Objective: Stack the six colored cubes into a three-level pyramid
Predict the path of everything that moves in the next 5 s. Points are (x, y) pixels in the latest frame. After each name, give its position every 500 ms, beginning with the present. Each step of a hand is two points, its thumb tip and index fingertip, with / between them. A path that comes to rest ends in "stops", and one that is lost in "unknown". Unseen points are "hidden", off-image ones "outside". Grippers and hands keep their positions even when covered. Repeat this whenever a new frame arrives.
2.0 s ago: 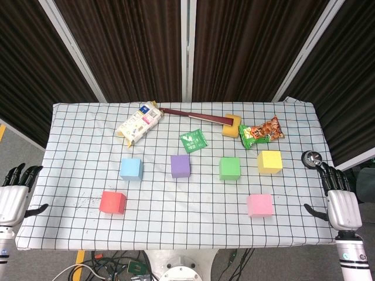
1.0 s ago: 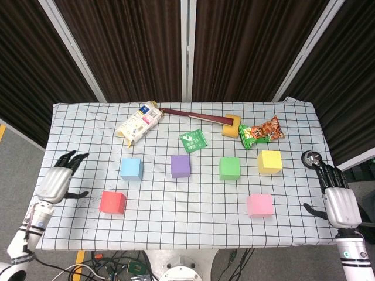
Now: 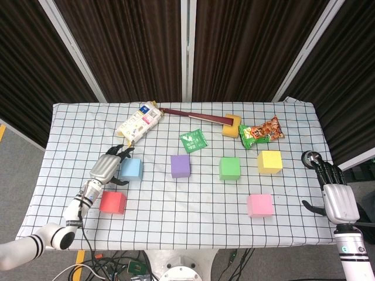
light blue cube: (131, 169) (140, 167) (151, 167) (159, 167) (161, 167) stops
left robot hand: (129, 182)/(134, 149) (140, 177)/(143, 144) (153, 176)/(156, 144) (161, 176)/(163, 144) (163, 175)/(165, 144) (164, 175)/(167, 143) (165, 175)/(167, 144) (165, 178)/(168, 145) (158, 179)/(161, 143) (111, 176)/(110, 138) (71, 186)/(67, 147)
right robot hand: (302, 201)/(311, 162) (306, 200)/(317, 160) (309, 198)/(319, 158) (310, 198)/(320, 158) (310, 199)/(321, 160) (310, 199)/(321, 161) (310, 200)/(321, 161) (309, 201)/(319, 162) (305, 197)/(313, 159) (278, 184)/(275, 146) (244, 180)/(236, 144)

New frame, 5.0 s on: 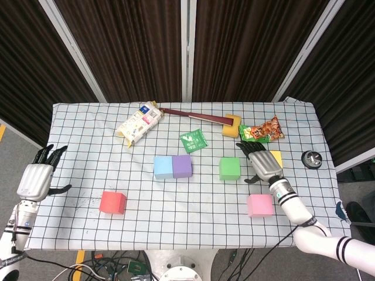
green cube: (230, 169) (230, 169) (226, 165) (214, 163) (206, 164) (203, 164) (202, 164) (201, 164) stops
left robot hand: (71, 186)/(67, 147) (66, 194)/(62, 155) (65, 198)/(61, 159) stops
right robot hand: (244, 180)/(236, 144) (236, 179)/(227, 144) (228, 174)/(219, 140) (218, 173)/(205, 139) (210, 173)/(197, 140) (207, 173)/(196, 139) (205, 173)/(194, 140) (203, 173)/(192, 140) stops

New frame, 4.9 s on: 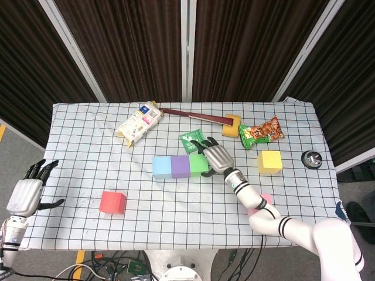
red cube: (112, 203) (112, 203) (112, 203) (112, 203) (112, 203) (112, 203) (113, 203) (115, 192) (132, 173) (152, 164) (160, 162)
left robot hand: (64, 200)/(59, 160) (65, 200)/(59, 161) (65, 201)/(59, 161) (64, 199)/(58, 160) (79, 210)/(81, 171) (99, 219)/(108, 181) (109, 215)/(117, 178) (113, 202)/(116, 164) (131, 183)/(134, 144) (153, 172)/(158, 134) (160, 170)/(166, 133)
right robot hand: (201, 174)/(190, 140) (201, 175)/(190, 141) (203, 176)/(191, 143) (210, 172)/(199, 135) (231, 164)/(225, 122) (247, 161)/(245, 118) (253, 160)/(254, 118) (259, 158)/(262, 115) (270, 154)/(277, 110) (279, 153)/(290, 109) (282, 154)/(294, 110)

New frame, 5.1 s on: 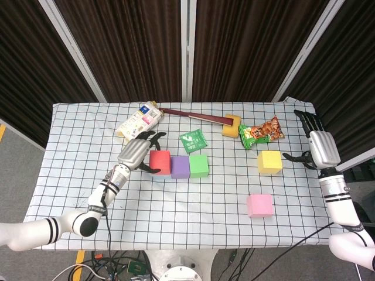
red cube: (160, 162) (162, 159) (162, 159) (162, 159) (162, 159) (162, 159) (162, 159) (161, 158) (160, 157) (164, 161) (169, 161)
left robot hand: (161, 170)/(166, 133) (159, 169)/(165, 133) (112, 177)/(114, 139) (85, 196)/(83, 158) (69, 205)/(65, 167) (64, 205)/(58, 167) (64, 205)/(58, 167) (64, 205)/(57, 167) (65, 204)/(59, 166) (67, 204)/(62, 166) (68, 204)/(64, 166)
right robot hand: (282, 154)/(294, 111) (280, 155)/(291, 111) (254, 159)/(254, 117) (204, 165)/(201, 124) (171, 173)/(166, 134) (161, 174)/(157, 135) (163, 173)/(160, 135) (161, 169)/(159, 133) (161, 168)/(156, 132) (167, 170)/(157, 135) (172, 170)/(161, 137)

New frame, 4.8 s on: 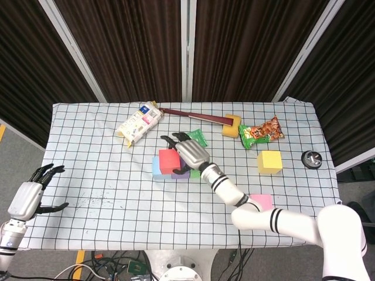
left robot hand: (69, 204)/(64, 166) (68, 204)/(63, 166) (67, 204)/(62, 167) (67, 204)/(63, 166) (66, 204)/(62, 166) (66, 204)/(62, 166) (68, 204)/(63, 167) (70, 204)/(66, 167) (76, 205)/(73, 168) (80, 208)/(78, 171) (80, 208)/(78, 172)
right robot hand: (173, 170)/(161, 137) (172, 170)/(161, 136) (171, 170)/(161, 136) (169, 171)/(159, 138) (169, 170)/(159, 137) (169, 170)/(160, 137) (175, 170)/(165, 134) (194, 174)/(183, 135) (257, 195)/(246, 156) (268, 214)/(257, 176) (263, 215)/(252, 179)

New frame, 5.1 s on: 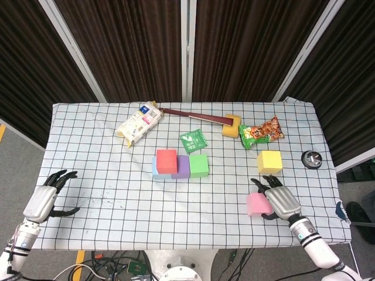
pink cube: (259, 204) (238, 177) (215, 160) (195, 160) (188, 160) stops
left robot hand: (80, 208)/(77, 172) (79, 207)/(77, 170) (78, 206)/(76, 170) (76, 206)/(73, 169) (74, 206)/(70, 169) stops
right robot hand: (261, 215)/(251, 179) (241, 187)/(227, 152) (219, 170)/(201, 135) (198, 169)/(180, 135) (191, 168)/(174, 135) stops

